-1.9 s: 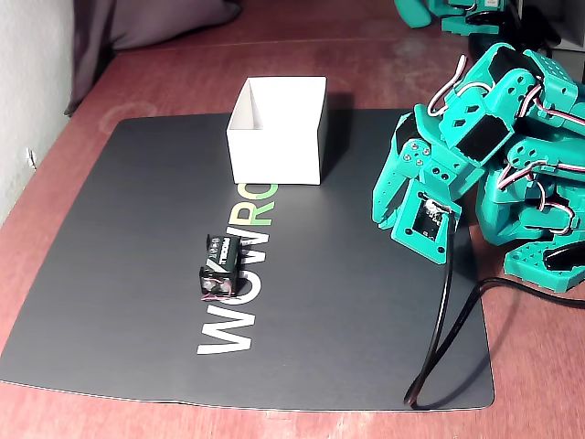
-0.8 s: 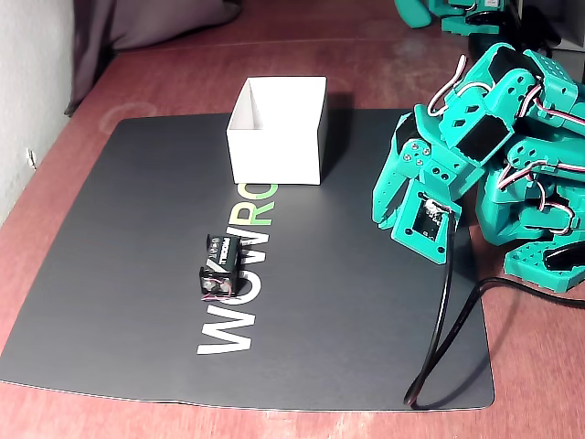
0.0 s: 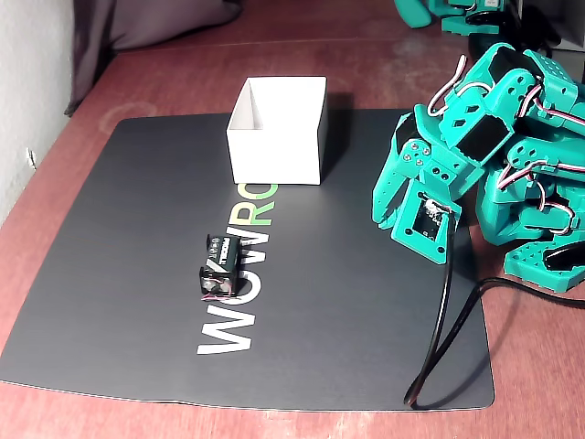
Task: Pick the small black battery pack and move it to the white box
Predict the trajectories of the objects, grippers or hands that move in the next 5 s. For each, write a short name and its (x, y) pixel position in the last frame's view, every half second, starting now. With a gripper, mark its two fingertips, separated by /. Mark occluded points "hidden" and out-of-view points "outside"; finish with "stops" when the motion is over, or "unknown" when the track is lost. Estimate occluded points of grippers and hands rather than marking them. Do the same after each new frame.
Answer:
gripper: (368, 224)/(368, 224) (368, 224)/(368, 224) (368, 224)/(368, 224) (368, 224)/(368, 223) (366, 229)/(366, 228) (362, 229)/(362, 229) (357, 198)/(357, 197) (247, 158)/(247, 157) (230, 202)/(230, 202) (221, 207)/(222, 203) (230, 228)/(235, 210)

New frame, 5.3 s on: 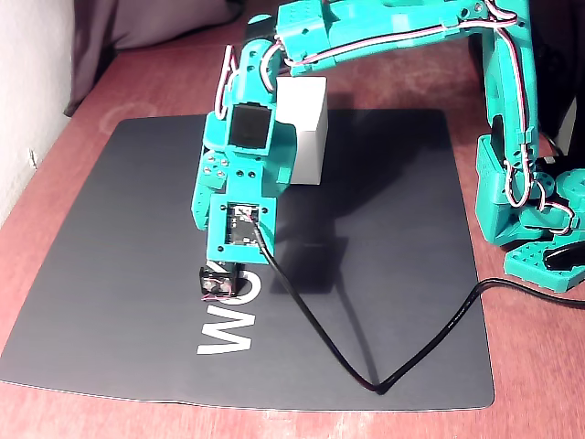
gripper: (226, 240)/(230, 221) (235, 253)/(240, 228) (222, 259)/(230, 234) (230, 274)/(237, 249) (226, 272)/(233, 247) (233, 277)/(239, 252) (234, 277)/(236, 258) (244, 279)/(245, 259) (241, 292)/(248, 272) stops

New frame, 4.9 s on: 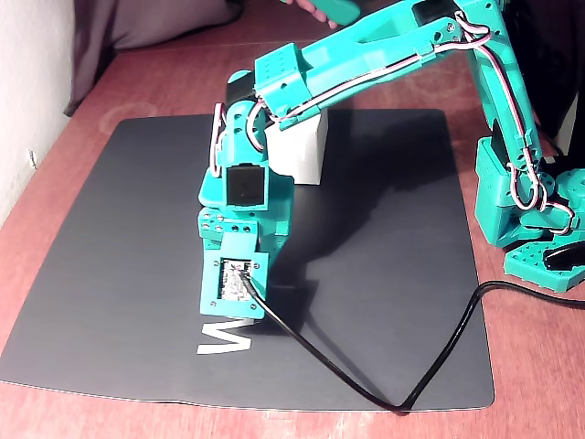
small black battery pack: hidden hidden hidden hidden (227, 111) hidden hidden (265, 85) (271, 95) hidden hidden
gripper: (242, 292)/(247, 276) (237, 284)/(241, 269) (231, 253)/(235, 238) (214, 172)/(219, 159) (239, 107)/(247, 96) (239, 65)/(246, 54) (256, 81)/(263, 70) (260, 91)/(266, 79) (265, 101)/(270, 89) (284, 111)/(290, 97) (274, 105)/(280, 91)

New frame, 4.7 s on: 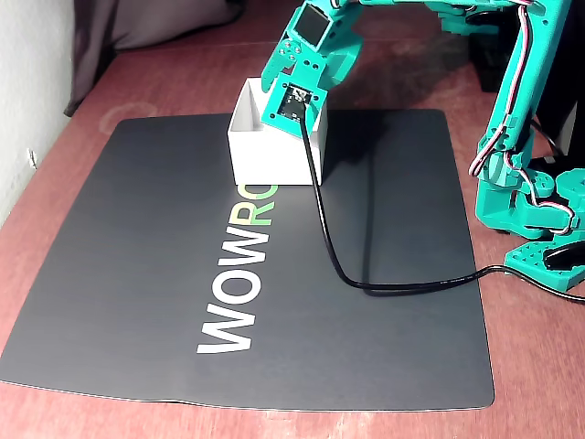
gripper: (279, 106)/(285, 93) (253, 107)/(259, 92) (244, 151)/(250, 137) (267, 178)/(272, 162) (313, 204)/(314, 187) (346, 212)/(346, 196) (357, 203)/(358, 188) (360, 208)/(362, 192) (366, 212)/(368, 196) (367, 211)/(368, 206) (368, 210)/(368, 210)

